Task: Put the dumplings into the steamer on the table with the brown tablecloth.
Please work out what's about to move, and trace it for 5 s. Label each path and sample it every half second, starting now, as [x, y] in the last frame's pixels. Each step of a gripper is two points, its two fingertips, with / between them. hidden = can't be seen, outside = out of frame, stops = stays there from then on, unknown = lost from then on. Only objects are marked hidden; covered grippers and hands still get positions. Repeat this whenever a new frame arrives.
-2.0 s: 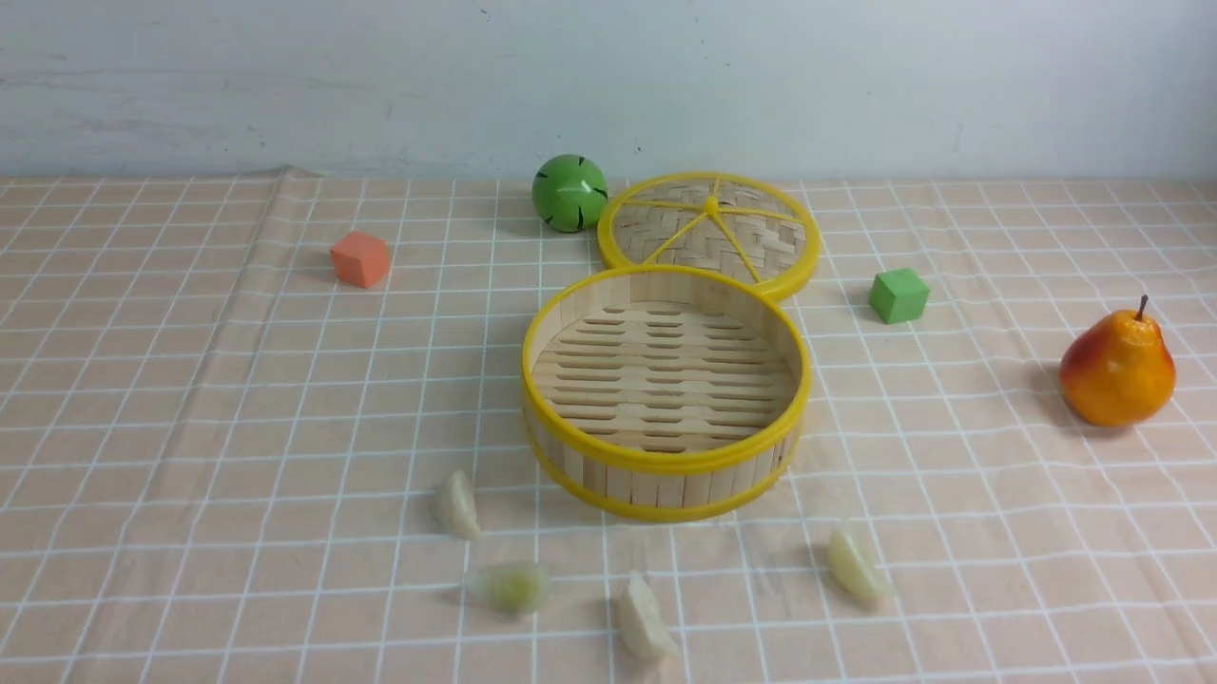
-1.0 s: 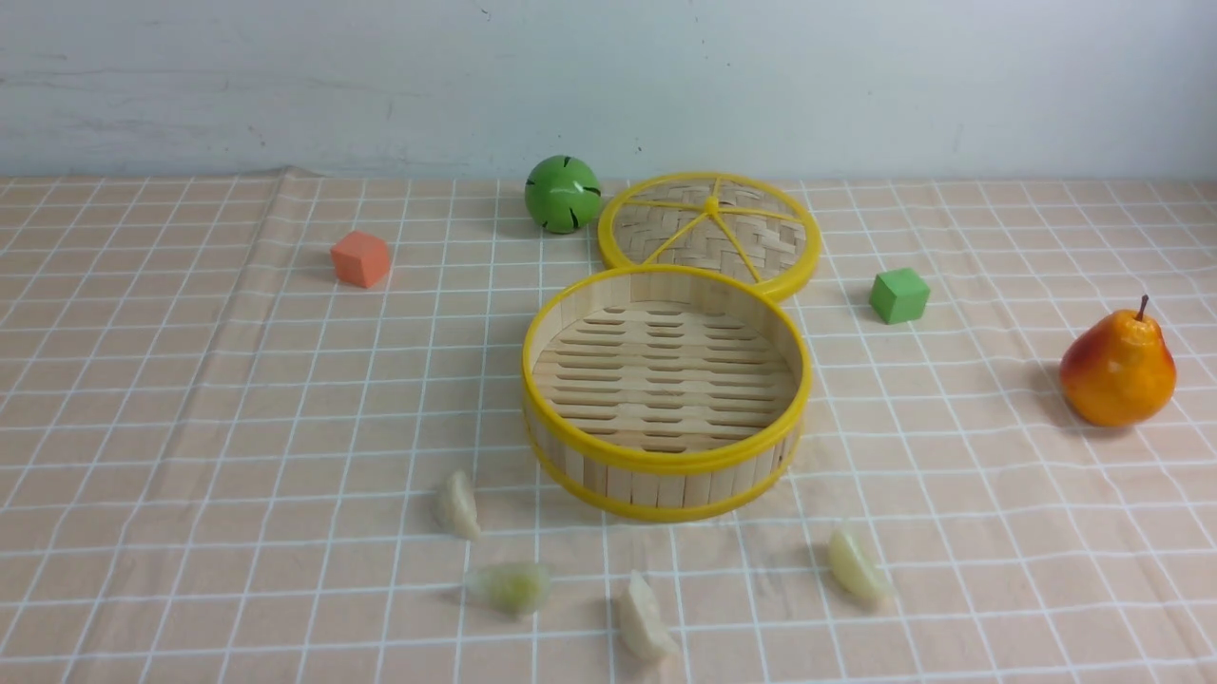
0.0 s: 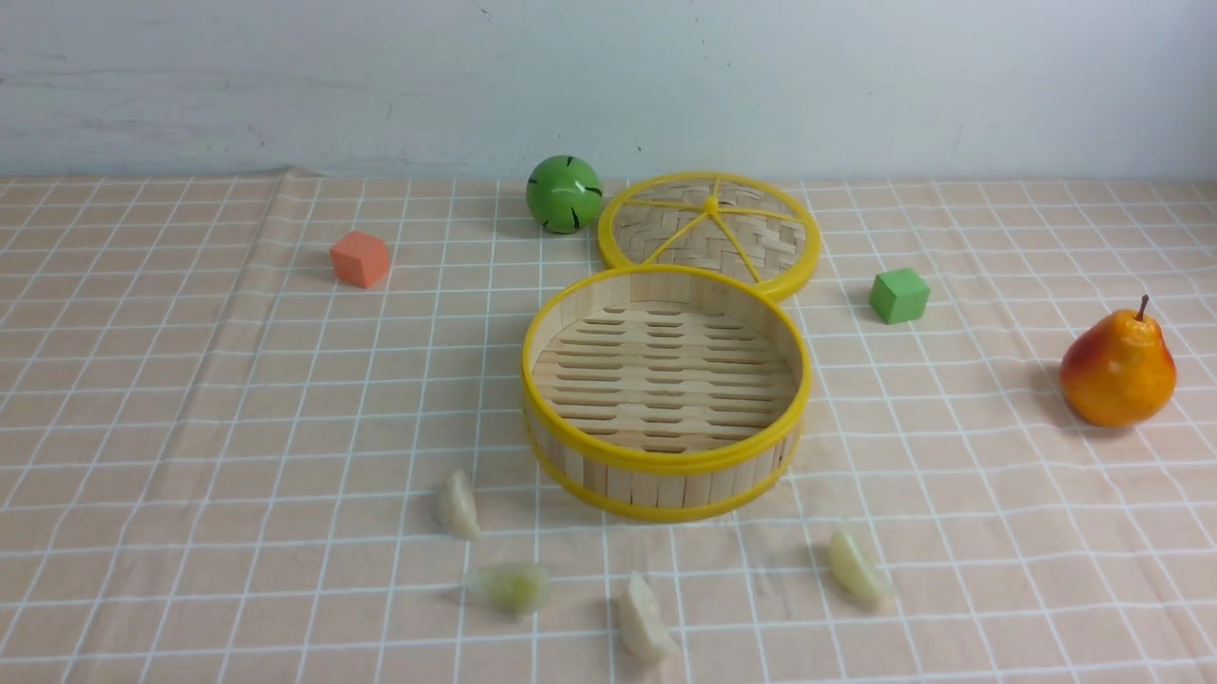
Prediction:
white dumpling: [458, 503] [458, 503] [458, 503] [458, 503] [458, 503] [460, 505] [510, 416] [624, 299] [695, 342] [696, 361] [696, 361]
robot's left gripper: outside outside/[85, 680] outside [42, 568]/[42, 568] [275, 508]/[306, 512] [421, 491]/[510, 492] [467, 468]/[500, 469] [676, 269]/[709, 273] [687, 360]/[724, 368] [622, 244]/[699, 265] [493, 421]/[538, 489]
robot's right gripper: outside outside outside outside outside outside outside outside outside outside [1089, 655]/[1096, 644]

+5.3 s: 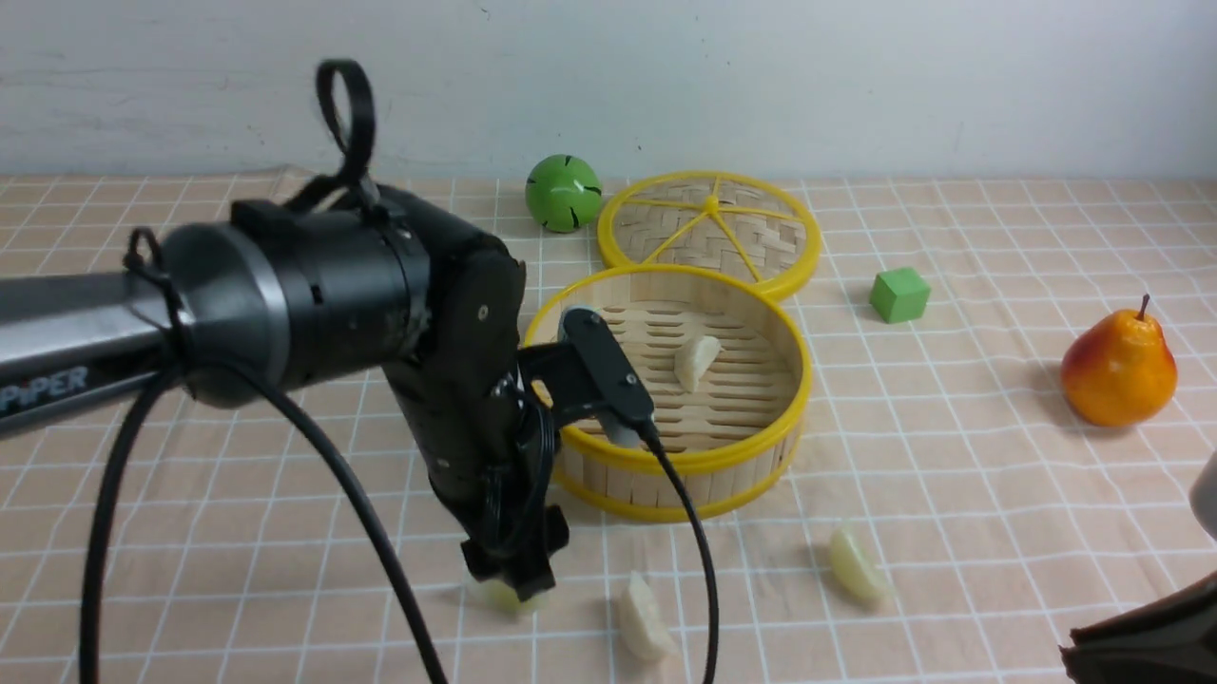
pale green dumpling: [510, 587] hidden hidden [633, 332] hidden [646, 357] hidden hidden hidden hidden hidden
white dumpling: [645, 619] [645, 619] [645, 619] [645, 619] [645, 619] [645, 619] [645, 619] [648, 627] [626, 513] [637, 453] [652, 418]
robot's left gripper: [507, 504]/[537, 574] [517, 574]/[539, 630] [574, 401]/[602, 428] [636, 323]/[671, 332] [613, 371]/[666, 385] [472, 71]/[526, 82] [177, 352]/[177, 352] [28, 615]/[28, 615] [23, 622]/[23, 622] [15, 614]/[15, 614] [8, 609]/[8, 609]
robot's right gripper: [1077, 667]/[1085, 654] [1079, 678]/[1088, 664] [1067, 661]/[1078, 646] outside outside [932, 551]/[948, 537] [693, 570]/[720, 545] [593, 639]/[666, 584] [593, 543]/[617, 527] [639, 345]/[663, 337] [628, 394]/[692, 373]

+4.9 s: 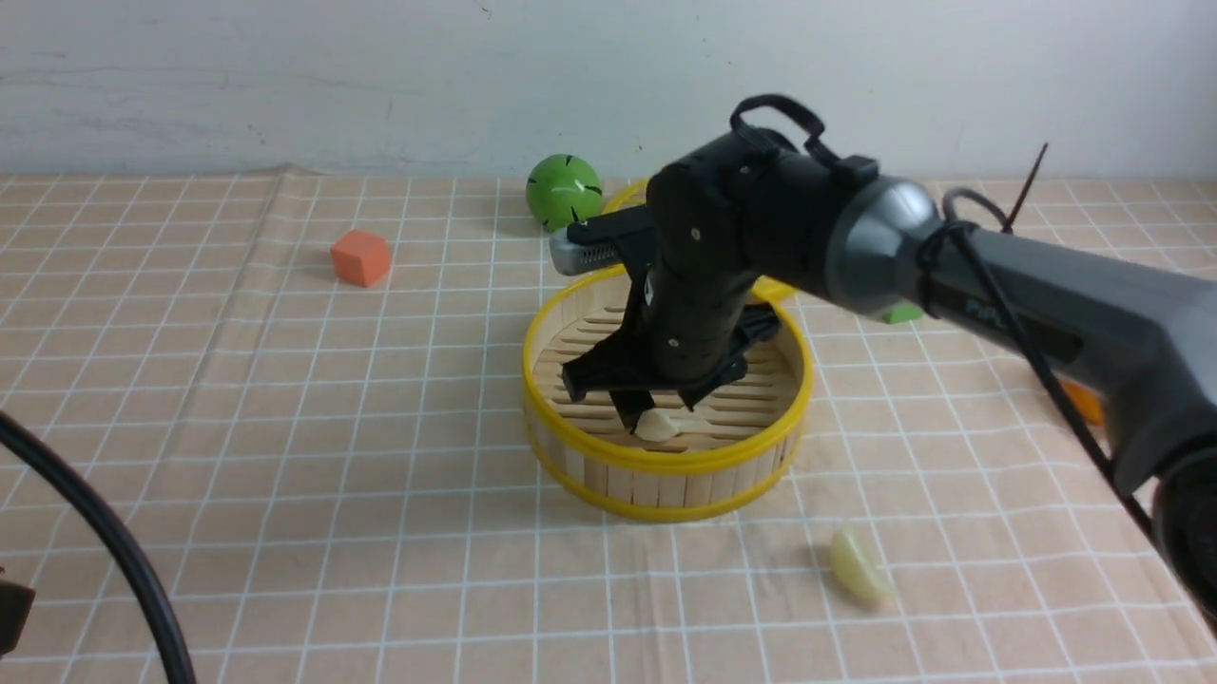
pale yellow-green dumpling: [858, 568] [858, 568] [856, 571] hidden hidden hidden [720, 409] [730, 410] stops
robot's left gripper: [8, 609]/[8, 609] [8, 609]/[9, 609] [20, 621]/[23, 622] [25, 645]/[29, 647] [24, 650]/[28, 652] [24, 651]/[30, 654] outside outside stops
robot's right gripper: [625, 410]/[682, 391] [782, 474]/[856, 431] [838, 556]/[914, 532] [824, 581]/[863, 565] [769, 417]/[808, 404] [710, 427]/[749, 414] [751, 262]/[808, 243] [1077, 331]/[1077, 331] outside outside outside

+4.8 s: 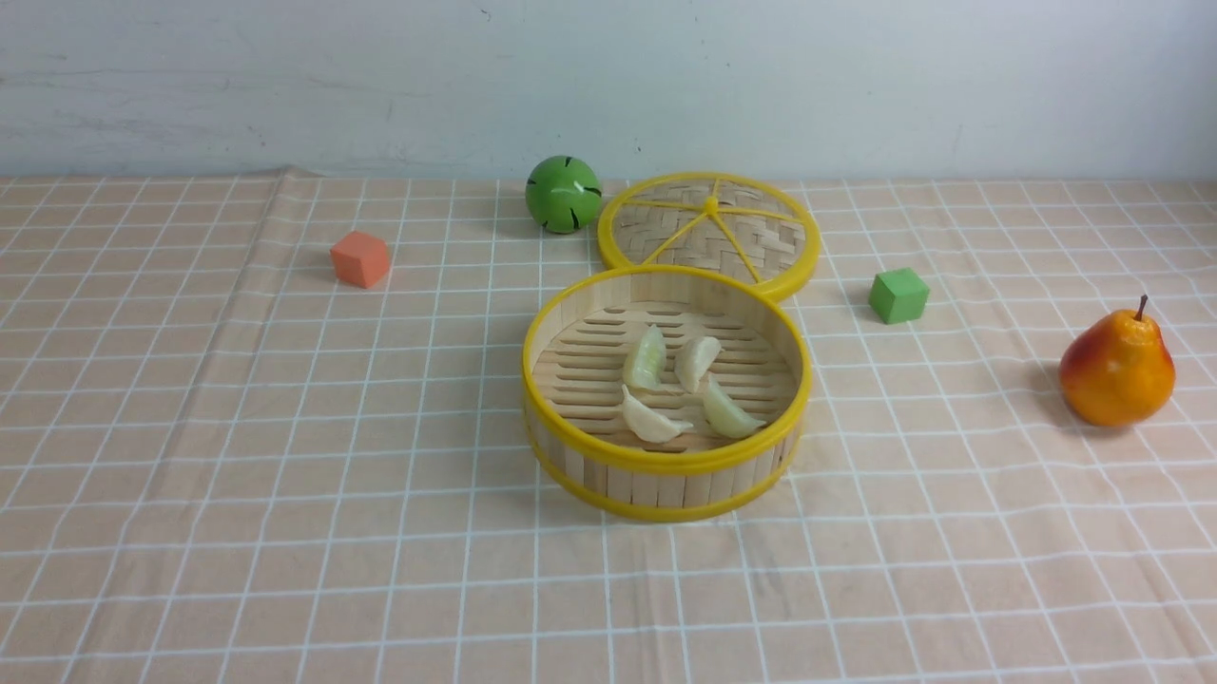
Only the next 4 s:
robot's left gripper: outside outside outside outside [9, 640]/[9, 640] outside outside stops

